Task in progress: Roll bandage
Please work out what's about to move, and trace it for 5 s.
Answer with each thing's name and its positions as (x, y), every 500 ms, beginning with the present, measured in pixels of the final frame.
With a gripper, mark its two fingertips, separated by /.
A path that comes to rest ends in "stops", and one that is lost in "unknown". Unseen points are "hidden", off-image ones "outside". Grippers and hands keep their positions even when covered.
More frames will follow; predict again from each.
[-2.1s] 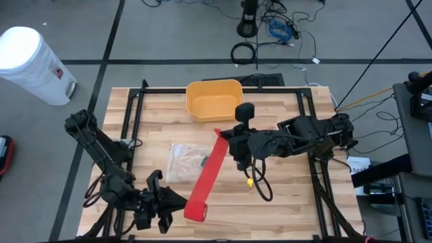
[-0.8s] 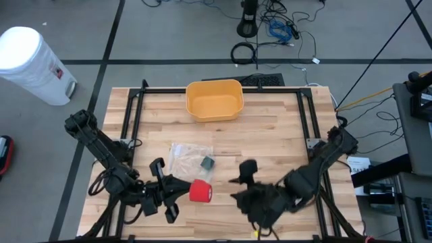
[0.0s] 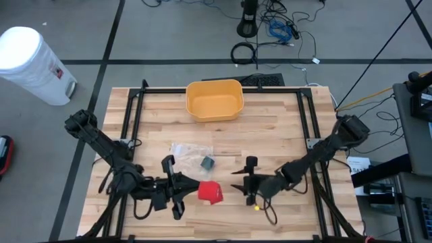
red bandage roll: (211, 192) (214, 187) (214, 189) (215, 190) (216, 191) (217, 191) (219, 191) (221, 191) (224, 190) (228, 189) (229, 190)
robot's left gripper: (203, 185)/(203, 186) (208, 182)/(208, 183) (209, 183)/(209, 184) (211, 183)/(211, 184) (212, 185)/(212, 186) (211, 184)/(212, 186) (210, 187)/(210, 193) (207, 202)/(206, 207) (205, 200)/(206, 200) (212, 199)/(212, 196) (217, 193)/(216, 190)
robot's right gripper: (231, 185)/(231, 174) (226, 188)/(224, 177) (231, 189)/(230, 177) (227, 194)/(227, 181) (220, 193)/(221, 182) (220, 189)/(221, 185) (222, 190)/(222, 188) (223, 191)/(224, 189) (233, 182)/(234, 179) (234, 185)/(234, 182) (235, 185)/(235, 182)

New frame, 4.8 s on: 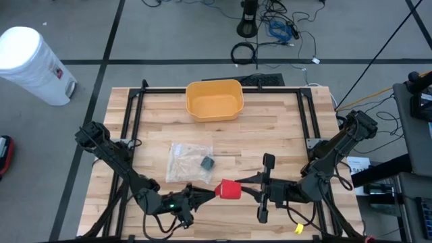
red bandage roll: (229, 190) (229, 190) (234, 193) (235, 194) (236, 195) (236, 195) (236, 195) (236, 195) (236, 195) (234, 196) (232, 198)
robot's left gripper: (215, 197)/(215, 194) (217, 198)/(216, 196) (217, 196)/(215, 192) (219, 192)/(216, 187) (221, 187)/(218, 181) (221, 187)/(217, 181) (221, 190)/(217, 183) (224, 192)/(221, 185) (224, 197)/(222, 191) (224, 199)/(223, 196) (221, 208)/(221, 208)

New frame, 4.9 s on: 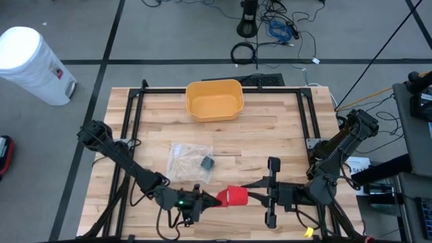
red bandage roll: (234, 196) (228, 202) (225, 197) (222, 193) (224, 193) (225, 193) (224, 193) (226, 196) (228, 201) (229, 205) (229, 206)
robot's left gripper: (221, 204)/(221, 204) (217, 222)/(217, 222) (213, 229)/(214, 229) (221, 214)/(221, 214) (222, 207)/(222, 207) (223, 188)/(223, 189) (219, 184)/(220, 184) (218, 180)/(218, 180) (221, 180)/(221, 180) (221, 177)/(222, 179) (219, 172)/(219, 174)
robot's right gripper: (241, 191)/(241, 188) (238, 188)/(238, 185) (231, 178)/(232, 175) (226, 175)/(227, 173) (228, 179)/(228, 176) (228, 188)/(228, 186) (229, 191)/(229, 189) (233, 198)/(233, 195) (234, 208)/(233, 205) (236, 214)/(235, 211) (236, 214)/(236, 211)

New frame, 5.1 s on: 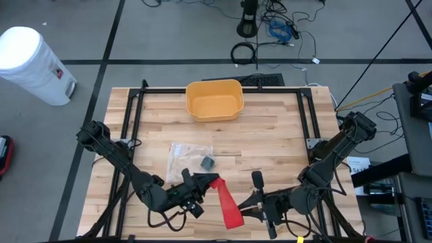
red bandage roll: (229, 206) (229, 206) (229, 207) (230, 209) (232, 213) (234, 217) (234, 217) (233, 216) stops
robot's left gripper: (219, 174)/(220, 175) (218, 169)/(220, 175) (214, 173)/(218, 181) (208, 155)/(216, 167) (206, 165)/(214, 177) (219, 227)/(218, 223) (224, 234)/(223, 226) (231, 224)/(228, 216) (231, 225)/(229, 216) (230, 226)/(229, 222) (226, 234)/(226, 234)
robot's right gripper: (236, 214)/(236, 211) (236, 214)/(236, 211) (236, 214)/(236, 211) (237, 215)/(236, 212) (237, 214)/(236, 211) (237, 213)/(236, 210) (235, 210)/(234, 207) (235, 209)/(234, 207) (233, 206)/(233, 203) stops

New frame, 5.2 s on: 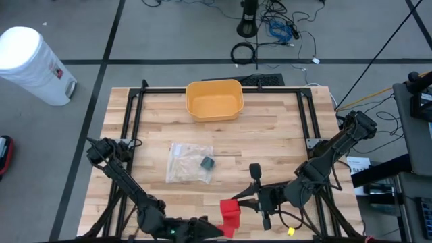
red bandage roll: (229, 216) (231, 211) (233, 205) (234, 209) (237, 212) (243, 222) (247, 229) (247, 225) (255, 219) (262, 215) (262, 212)
robot's left gripper: (223, 235)/(223, 235) (225, 220)/(225, 220) (225, 184)/(225, 184) (220, 187)/(220, 187) (223, 185)/(224, 185) (226, 190)/(227, 190) (218, 201)/(222, 203) (212, 207)/(218, 218) (241, 222)/(241, 235) (247, 204)/(247, 215) (215, 167)/(217, 178)
robot's right gripper: (233, 203)/(232, 200) (234, 203)/(233, 200) (238, 212)/(237, 209) (241, 216)/(240, 214) (245, 222)/(244, 219) (247, 225)/(246, 222) (248, 225)/(247, 222) (249, 222)/(248, 220) (254, 212)/(254, 209) (265, 213)/(264, 210) (264, 208)/(263, 205)

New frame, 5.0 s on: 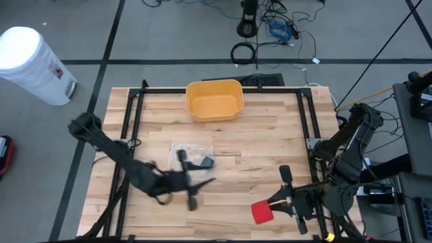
red bandage roll: (262, 212) (256, 202) (251, 198) (249, 197) stops
robot's left gripper: (215, 167)/(217, 178) (193, 164)/(194, 174) (209, 166)/(211, 177) (221, 174)/(223, 188) (230, 181)/(231, 200) (232, 184)/(233, 203) (235, 182)/(237, 201) (242, 185)/(244, 203) (242, 185)/(244, 198) (242, 188)/(243, 195) (242, 190)/(243, 193)
robot's right gripper: (264, 208)/(263, 205) (259, 199)/(259, 196) (252, 193)/(252, 191) (252, 193)/(251, 191) (252, 193)/(251, 190) (251, 191)/(250, 188) (250, 191)/(250, 188) (251, 191)/(250, 189) (250, 191)/(250, 189) (250, 193)/(250, 190) (251, 195)/(250, 189)

